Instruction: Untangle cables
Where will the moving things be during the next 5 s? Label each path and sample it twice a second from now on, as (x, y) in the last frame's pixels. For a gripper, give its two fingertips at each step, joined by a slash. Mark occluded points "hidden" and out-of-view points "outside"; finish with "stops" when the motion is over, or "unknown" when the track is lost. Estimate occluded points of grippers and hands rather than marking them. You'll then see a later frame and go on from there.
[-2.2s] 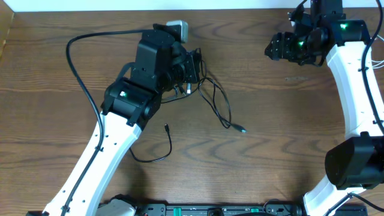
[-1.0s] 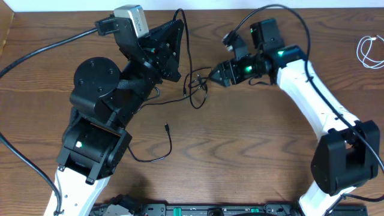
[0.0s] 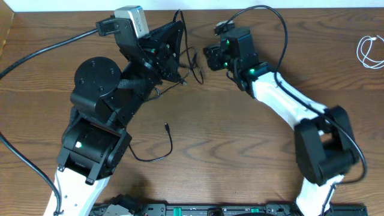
black USB cable: (185, 50) (184, 61) (184, 70) (185, 64) (184, 58) (189, 62) (199, 72) (208, 81) (207, 85) (206, 79) (204, 77)
black USB cable: (154, 106) (157, 107) (158, 108) (158, 108) (181, 109) (198, 109) (201, 109) stops
robot's left gripper: (180, 24)/(181, 24) (175, 37)/(176, 37) (171, 36)/(172, 36) (171, 36)/(172, 36) (132, 34)/(133, 34) (96, 51)/(97, 50) (131, 67)/(141, 66) (179, 71)/(194, 75) (213, 64)/(227, 66) (230, 67)/(240, 67) (235, 68)/(243, 69)
robot's right gripper: (206, 48)/(218, 46) (199, 67)/(210, 63) (204, 88)/(206, 79) (188, 77)/(188, 77) (248, 80)/(248, 80) (275, 75)/(275, 75) (245, 61)/(245, 61) (236, 65)/(236, 65) (237, 73)/(237, 73) (239, 67)/(239, 67) (235, 64)/(235, 64)

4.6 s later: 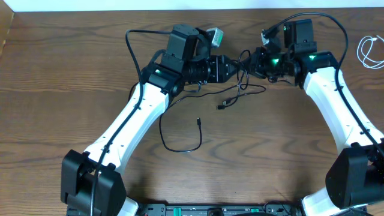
black USB cable: (205, 78) (204, 77) (202, 76) (202, 76) (202, 77) (220, 71) (231, 64) (225, 63) (220, 63) (220, 63) (224, 62)
black USB cable: (203, 108) (202, 108) (201, 107) (200, 106) (198, 108) (210, 108) (220, 107) stops
robot's left gripper: (232, 67)/(241, 68) (233, 67)/(241, 67) (229, 59)/(238, 59) (233, 58)/(236, 58) (230, 64)/(230, 64) (203, 68)/(204, 68) (203, 64)/(204, 64) (231, 71)/(242, 70) (239, 76)/(250, 74) (240, 77)/(250, 75) (244, 83)/(245, 83)
robot's right gripper: (239, 65)/(239, 65) (235, 64)/(235, 64) (233, 64)/(233, 64) (231, 61)/(231, 61) (247, 69)/(247, 69) (283, 70)/(283, 70) (267, 63)/(267, 63) (250, 67)/(250, 67) stops

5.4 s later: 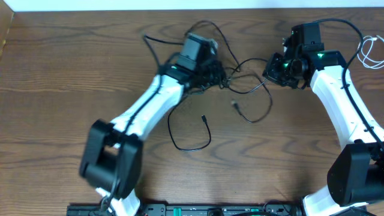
black USB cable: (235, 62) (231, 66) (214, 67) (197, 69) (184, 66) (169, 61) (150, 57) (156, 64) (169, 69) (178, 67) (188, 65)
black USB cable: (216, 104) (205, 101) (200, 102) (195, 103) (182, 113) (171, 119) (174, 117) (179, 118) stops
robot's left gripper: (227, 75)/(228, 75) (190, 60)/(191, 60) (178, 63)/(179, 63) (175, 40)/(176, 40) (165, 47)/(166, 48) (137, 13)/(139, 13) outside (123, 9)/(125, 8) (159, 15)/(160, 14) (168, 19)/(169, 19) (189, 40)/(190, 40)
robot's right gripper: (265, 74)/(265, 74) (272, 73)/(272, 73) (258, 70)/(277, 75) (235, 64)/(253, 62) (204, 80)/(213, 69) (194, 82)/(207, 75) (196, 81)/(211, 72) (185, 87)/(194, 71) (184, 87)/(187, 59) (169, 80)/(182, 52) (180, 50)/(203, 28)

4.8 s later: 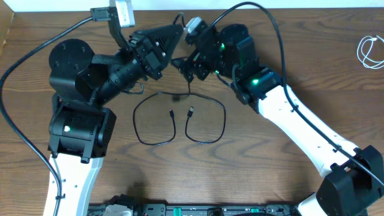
black USB cable: (185, 63) (192, 67) (214, 69) (265, 75) (347, 92) (372, 95) (370, 91) stops
robot's left gripper: (181, 29)/(181, 30) (193, 46)/(193, 46) (180, 37)/(181, 37) (155, 48)/(175, 38) (155, 51)/(175, 41) (155, 51)/(175, 42) (156, 53)/(176, 43) (155, 59)/(177, 52) (142, 88)/(164, 80) (137, 97)/(157, 90) (136, 96)/(157, 90)
robot's right gripper: (172, 58)/(194, 34) (184, 41)/(198, 28) (202, 55)/(202, 55) (272, 48)/(272, 48) outside outside outside (366, 50)/(381, 68) (259, 60)/(275, 64) (212, 90)/(227, 88) (212, 104)/(223, 101)

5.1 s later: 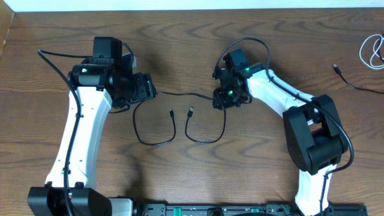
black USB cable: (179, 118) (198, 110) (216, 103) (231, 101) (238, 104) (238, 104) (238, 104) (237, 104) (231, 105) (225, 105) (218, 106)
robot's left gripper: (136, 96)/(157, 90) (136, 96)/(157, 90) (138, 97)/(159, 90) (163, 94)/(182, 91) (170, 96)/(188, 93) (187, 100)/(202, 99) (190, 96)/(202, 95) (190, 96)/(199, 96) (188, 106)/(189, 106) (181, 94)/(182, 94) (171, 92)/(172, 92)
robot's right gripper: (214, 105)/(221, 103) (219, 106)/(222, 104) (249, 111)/(249, 111) (265, 80)/(265, 80) (224, 84)/(225, 84) (252, 83)/(260, 84) (258, 85)/(265, 85) (259, 84)/(266, 85) (258, 82)/(266, 83) (237, 87)/(248, 87) (209, 82)/(221, 77)

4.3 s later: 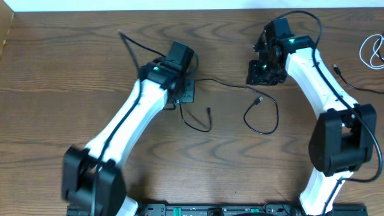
black USB cable: (228, 105) (221, 106) (213, 106) (235, 86) (277, 53) (356, 89) (378, 100) (380, 115) (380, 119) (380, 119) hidden
robot's left gripper: (185, 94)/(186, 94) (167, 91)/(168, 91) (176, 93)/(177, 93) (173, 88)/(177, 88) (169, 87)/(183, 85) (168, 87)/(182, 85) (169, 85)/(183, 83) (169, 84)/(183, 82) (162, 85)/(189, 81) stops
robot's right gripper: (246, 82)/(255, 82) (222, 83)/(234, 81) (198, 85)/(209, 77) (204, 74)/(204, 74) (276, 17)/(276, 17) outside outside outside (309, 30)/(337, 38) (328, 63)/(371, 69) (321, 99)/(363, 106)

